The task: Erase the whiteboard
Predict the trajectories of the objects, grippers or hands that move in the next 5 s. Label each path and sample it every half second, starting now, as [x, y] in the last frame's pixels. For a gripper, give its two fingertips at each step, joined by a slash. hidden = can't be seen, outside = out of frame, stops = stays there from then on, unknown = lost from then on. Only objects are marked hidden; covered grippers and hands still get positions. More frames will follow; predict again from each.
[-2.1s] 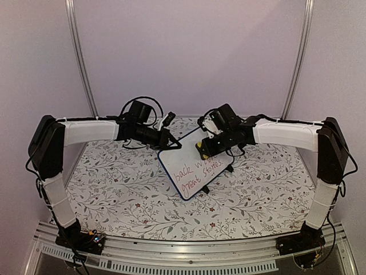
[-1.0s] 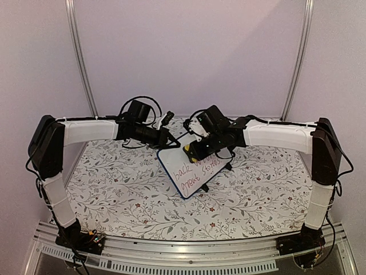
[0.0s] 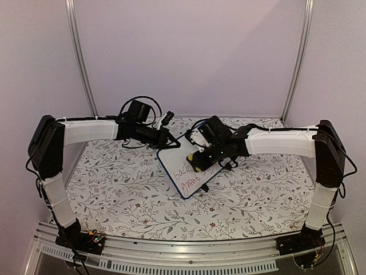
yellow and black eraser: [194, 162] [186, 160] [188, 161] [187, 160] [186, 160] [187, 162] [192, 156] [202, 150] [208, 142] [206, 140] [211, 148]
robot's right gripper: [193, 164]/[196, 162] [183, 156]/[187, 154] [189, 163]/[193, 160] [189, 162]/[193, 159] [183, 158]/[187, 155] [189, 165]/[192, 162] [186, 154]/[190, 151] [212, 150]/[216, 148] [207, 144]/[212, 143] [204, 135]/[208, 134] [212, 152]/[216, 151]

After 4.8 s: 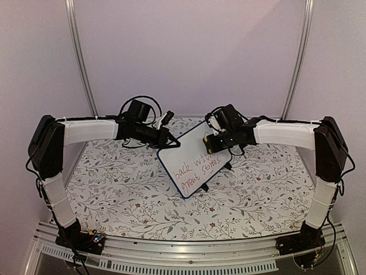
yellow and black eraser: [209, 145] [213, 152] [208, 145] [209, 147] [212, 152] [207, 140] [213, 149] [212, 147] [210, 144] [213, 147] [214, 146]
robot's right gripper: [208, 145]/[212, 144] [212, 152]/[216, 151] [205, 141]/[209, 140] [209, 150]/[213, 148] [212, 154]/[216, 152] [207, 140]/[211, 138] [212, 148]/[216, 146] [216, 156]/[220, 154] [209, 142]/[213, 140] [214, 150]/[218, 149] [213, 145]/[217, 143]

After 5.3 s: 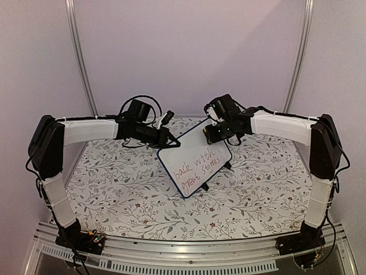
yellow and black eraser: [209, 135] [214, 149] [212, 148] [209, 146] [208, 145] [207, 141] [208, 139] [211, 140] [213, 141] [216, 144] [213, 137]
robot's right gripper: [209, 136]/[213, 134] [214, 151]/[218, 149] [206, 143]/[210, 141] [207, 146]/[211, 145] [207, 146]/[211, 145] [205, 139]/[209, 137] [213, 148]/[217, 146] [213, 144]/[217, 143] [210, 139]/[214, 138] [215, 148]/[219, 147] [211, 137]/[215, 136]

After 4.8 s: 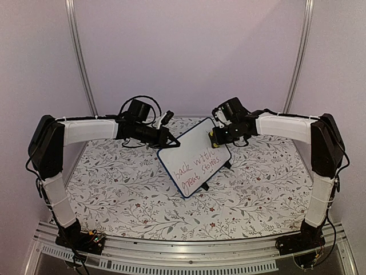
yellow and black eraser: [214, 139] [210, 134] [211, 135] [214, 138] [216, 142] [219, 145] [220, 146] [217, 137] [218, 145] [216, 138] [212, 134]
robot's right gripper: [212, 140]/[216, 139] [208, 135]/[211, 135] [206, 134]/[210, 133] [217, 143]/[220, 143] [214, 137]/[217, 138] [215, 142]/[218, 142] [218, 149]/[222, 149] [213, 135]/[217, 135] [217, 149]/[221, 149] [213, 138]/[216, 138] [217, 150]/[221, 150]

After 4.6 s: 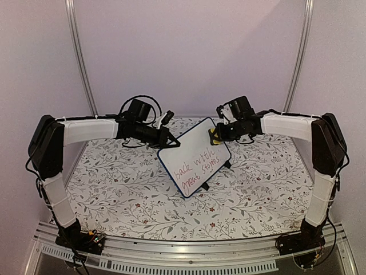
yellow and black eraser: [215, 136] [211, 133] [210, 134] [215, 148] [205, 147] [190, 159] [183, 165] [178, 170] [179, 174] [185, 184] [186, 187]
robot's right gripper: [212, 137]/[216, 137] [218, 152]/[222, 152] [205, 130]/[209, 130] [214, 151]/[218, 150] [201, 150]/[205, 149] [187, 160]/[191, 157] [182, 168]/[185, 164] [178, 173]/[181, 170] [178, 177]/[182, 173] [185, 188]/[188, 184] [187, 190]/[190, 186]

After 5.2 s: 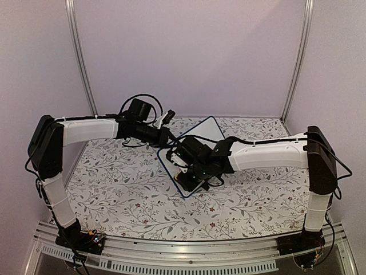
robot's right gripper: [182, 182]/[185, 179] [179, 178]/[183, 174] [179, 176]/[183, 173] [180, 176]/[183, 172] [180, 175]/[183, 172] [180, 175]/[183, 172] [180, 175]/[183, 172] [180, 175]/[183, 172] [179, 175]/[183, 172] [179, 175]/[183, 172] [184, 180]/[187, 176]

